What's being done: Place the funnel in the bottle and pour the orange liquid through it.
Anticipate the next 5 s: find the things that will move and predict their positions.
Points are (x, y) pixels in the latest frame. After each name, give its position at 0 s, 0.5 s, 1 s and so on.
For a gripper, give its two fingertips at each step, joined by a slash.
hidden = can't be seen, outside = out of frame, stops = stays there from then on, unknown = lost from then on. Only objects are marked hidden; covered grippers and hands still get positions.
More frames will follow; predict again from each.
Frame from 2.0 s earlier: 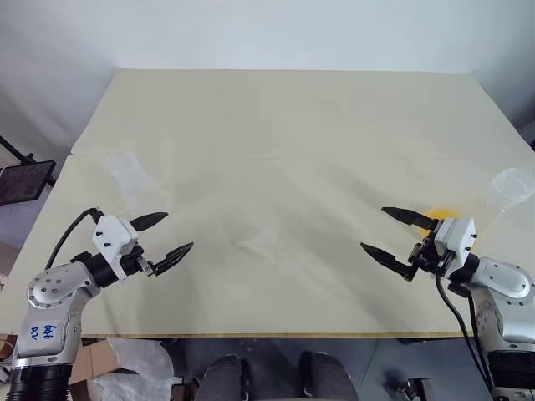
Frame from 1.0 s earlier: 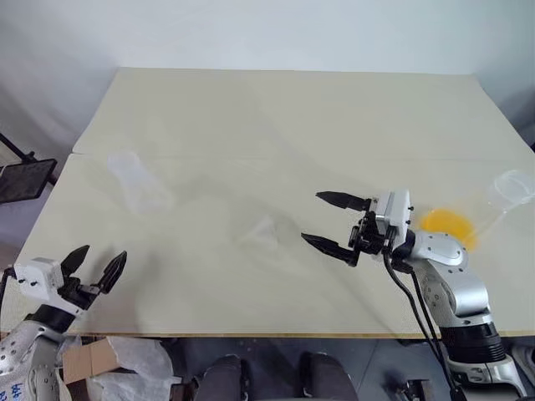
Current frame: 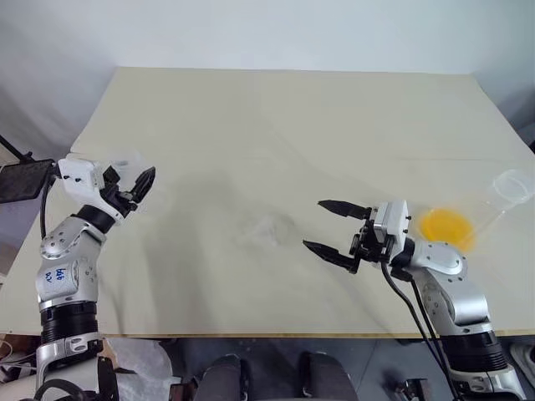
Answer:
translucent plastic conical flask: (138, 185) (223, 185) (308, 185) (303, 188) stops
left gripper: (113, 166)/(155, 167) (216, 162)/(246, 173) (318, 157)/(337, 179) (312, 162)/(329, 183) (299, 144)/(314, 177) (227, 152)/(247, 185) (120, 224)/(154, 241) (179, 224)/(209, 248) (256, 217)/(281, 243) (256, 212)/(280, 236) (237, 220)/(261, 244)
right gripper: (318, 202)/(303, 241) (356, 212)/(334, 248) (395, 222)/(365, 256) (390, 221)/(360, 255) (382, 216)/(353, 248) (371, 211)/(348, 247) (333, 211)/(318, 252) (347, 210)/(332, 250) (356, 220)/(339, 259) (351, 225)/(334, 264) (345, 224)/(328, 262)

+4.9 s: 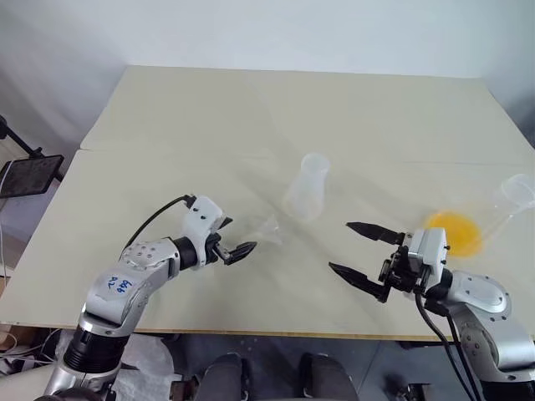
small clear funnel: (266, 232) (266, 234) (266, 235) (265, 235) (264, 235) (263, 235) (263, 235) (262, 235) (262, 233) (258, 235) (262, 216)
left gripper: (233, 220)/(257, 242) (253, 223)/(274, 251) (273, 226)/(290, 259) (263, 229)/(282, 260) (252, 229)/(272, 258) (240, 230)/(262, 256) (253, 223)/(275, 250) (266, 218)/(290, 244) (270, 217)/(293, 242) (241, 216)/(263, 242) (246, 201)/(263, 223)
right gripper: (345, 224)/(328, 262) (345, 225)/(327, 263) (345, 226)/(327, 264) (345, 228)/(327, 267) (346, 228)/(328, 267) (346, 227)/(329, 267) (345, 226)/(328, 266) (344, 227)/(328, 267) (346, 228)/(328, 266) (346, 230)/(327, 267) (357, 224)/(335, 261)

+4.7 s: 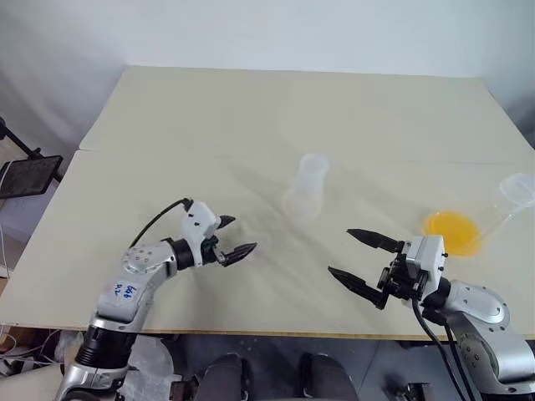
small clear funnel: (257, 236) (265, 204) (274, 172) (295, 137) (299, 147) (303, 158) (311, 155) stops
left gripper: (237, 218)/(257, 243) (253, 190)/(267, 209) (269, 163)/(277, 176) (299, 135)/(303, 142) (299, 144)/(303, 151) (299, 152)/(303, 160) (307, 142)/(312, 154) (256, 144)/(264, 173) (224, 208)/(232, 244) (234, 212)/(244, 251) (236, 212)/(246, 252)
right gripper: (346, 231)/(327, 267) (365, 220)/(340, 256) (383, 210)/(354, 245) (402, 198)/(367, 230) (401, 194)/(363, 224) (400, 190)/(359, 218) (402, 192)/(361, 218) (442, 209)/(402, 227) (533, 251)/(506, 250) (532, 199)/(494, 202) (520, 173)/(472, 179)

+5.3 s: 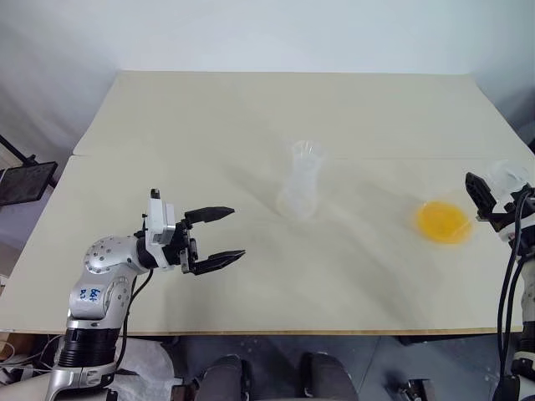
large clear plastic bottle: (469, 203) (467, 203) (429, 179) (379, 142) (366, 125) (370, 111) (368, 103) (367, 99) (366, 96) stops
left gripper: (235, 210)/(246, 251) (235, 209)/(246, 250) (233, 196)/(246, 234) (228, 183)/(248, 215) (231, 177)/(254, 207) (240, 178)/(264, 208) (245, 176)/(270, 206) (248, 178)/(273, 206) (250, 181)/(276, 209) stops
right gripper: (513, 167)/(468, 172) (511, 165)/(466, 168) (463, 140)/(418, 148) (398, 102)/(355, 120) (348, 96)/(326, 126) (331, 102)/(322, 134) (323, 101)/(321, 133) (319, 100)/(319, 131) (317, 98)/(317, 128) stops

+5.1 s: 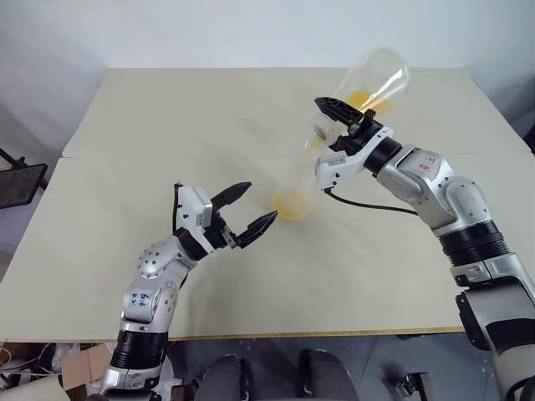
large clear plastic bottle: (364, 92) (368, 89) (369, 88) (367, 87) (369, 81) (370, 72) (371, 64) (374, 67) (371, 74) (380, 98) (483, 203)
right gripper: (314, 99)/(316, 128) (317, 98)/(319, 127) (318, 99)/(320, 127) (315, 100)/(318, 129) (315, 96)/(317, 125) (313, 88)/(317, 118) (313, 82)/(317, 113) (314, 84)/(318, 116) (314, 90)/(318, 121) (358, 62)/(332, 98) (530, 160)/(488, 160)

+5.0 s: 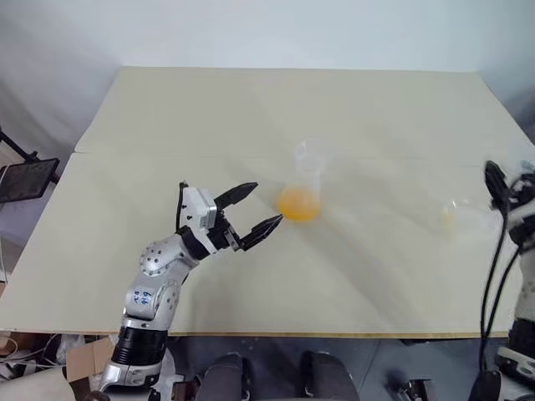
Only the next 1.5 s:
large clear plastic bottle: (483, 203) (500, 218) stops
left gripper: (258, 183)/(283, 215) (260, 180)/(284, 212) (247, 185)/(269, 218) (216, 212)/(233, 247)
right gripper: (530, 160)/(488, 160) (533, 177)/(511, 176) outside (400, 248)/(390, 294)

